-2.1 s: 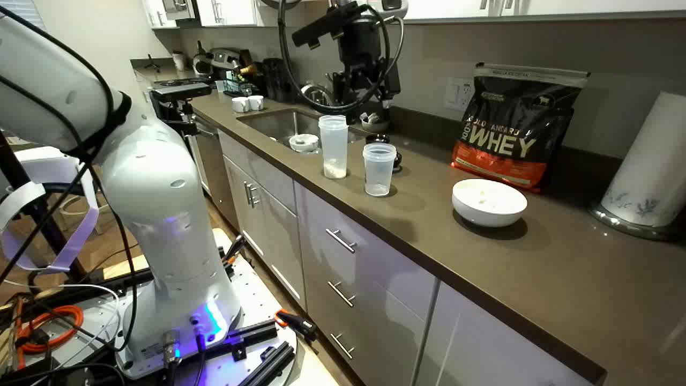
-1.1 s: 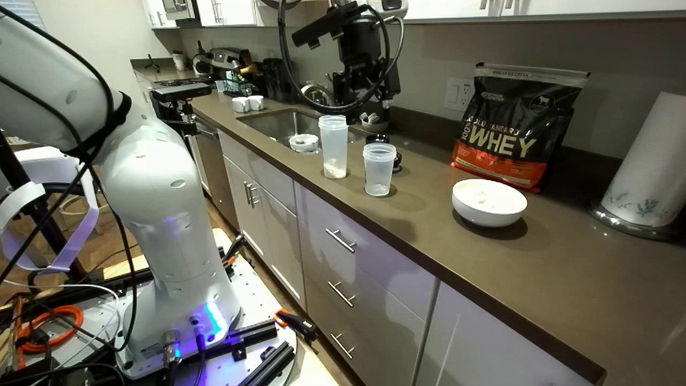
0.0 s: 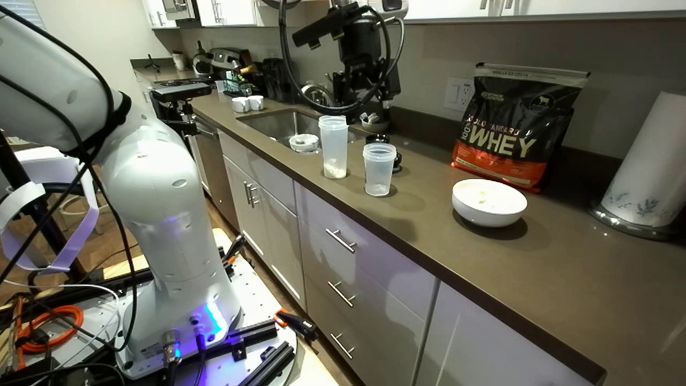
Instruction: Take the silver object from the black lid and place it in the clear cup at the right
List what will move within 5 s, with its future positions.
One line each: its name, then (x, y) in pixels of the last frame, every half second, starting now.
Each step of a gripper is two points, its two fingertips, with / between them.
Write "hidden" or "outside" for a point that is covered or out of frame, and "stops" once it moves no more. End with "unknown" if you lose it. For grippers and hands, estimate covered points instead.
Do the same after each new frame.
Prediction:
gripper: (385, 123)/(354, 125) (384, 120)/(353, 122) (391, 101)/(360, 107) (391, 101)/(361, 105) (382, 112)/(353, 113) (380, 117)/(351, 118) (378, 122)/(350, 122) (378, 121)/(350, 121) (380, 123)/(352, 122) (381, 122)/(353, 121) (388, 122)/(360, 123)

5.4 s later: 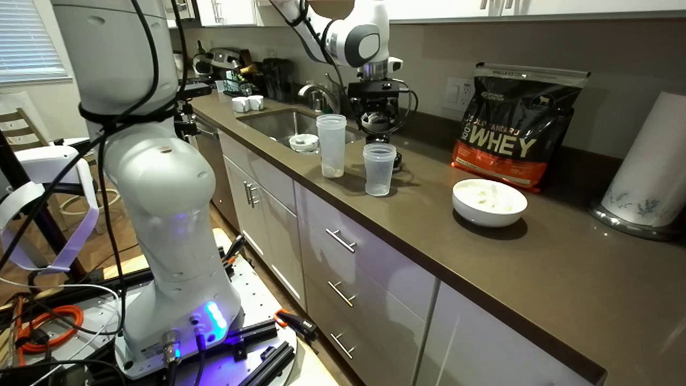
gripper: (388, 129)/(361, 129) (396, 135)/(370, 136) (397, 137)/(371, 138) (397, 139)/(371, 141) (397, 143)/(371, 145) (396, 145)/(371, 147) (395, 145)/(369, 147) (397, 138)/(371, 143) (400, 137)/(375, 144) (401, 140)/(376, 146) (399, 145)/(379, 150)

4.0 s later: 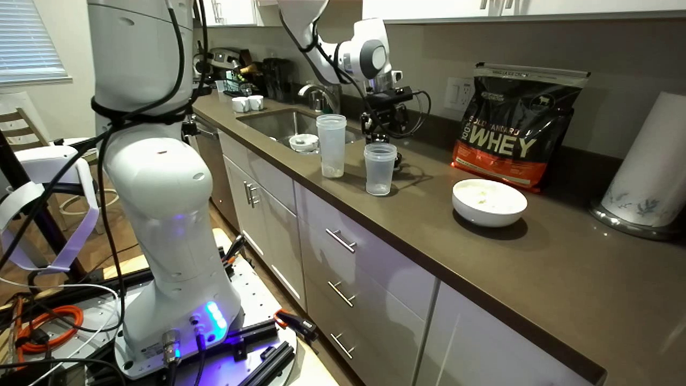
gripper: (400, 137)/(375, 144) (401, 140)/(376, 146) (399, 145)/(379, 150) (398, 148)/(381, 152) (397, 149)/(380, 153) (394, 153)/(379, 156) (389, 153)/(384, 154) (387, 154)/(386, 154) (388, 153)/(388, 153) (391, 150)/(390, 150) (391, 145)/(390, 145)

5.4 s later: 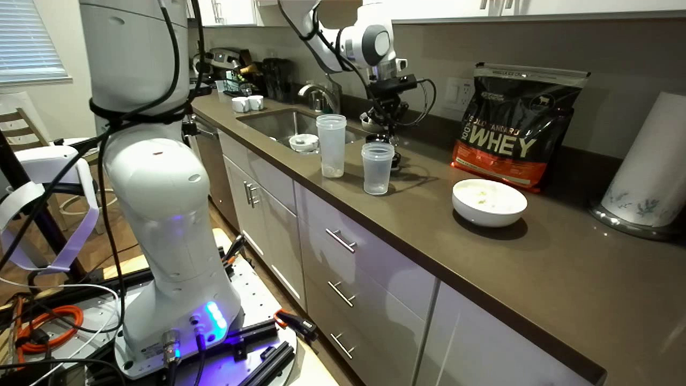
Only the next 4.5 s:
silver wire whisk ball: (392, 140) (394, 132) (396, 124) (395, 125) (392, 132) (385, 137) (377, 140) (374, 142) (376, 178) (376, 184)
gripper: (392, 135)/(391, 135) (392, 124)/(391, 124) (395, 118)/(394, 118) (394, 116)/(393, 116) (390, 125)/(389, 126) (383, 131)/(382, 131) (376, 134)/(375, 135) (377, 135)/(367, 136) (385, 130)/(360, 134) (389, 125)/(357, 130)

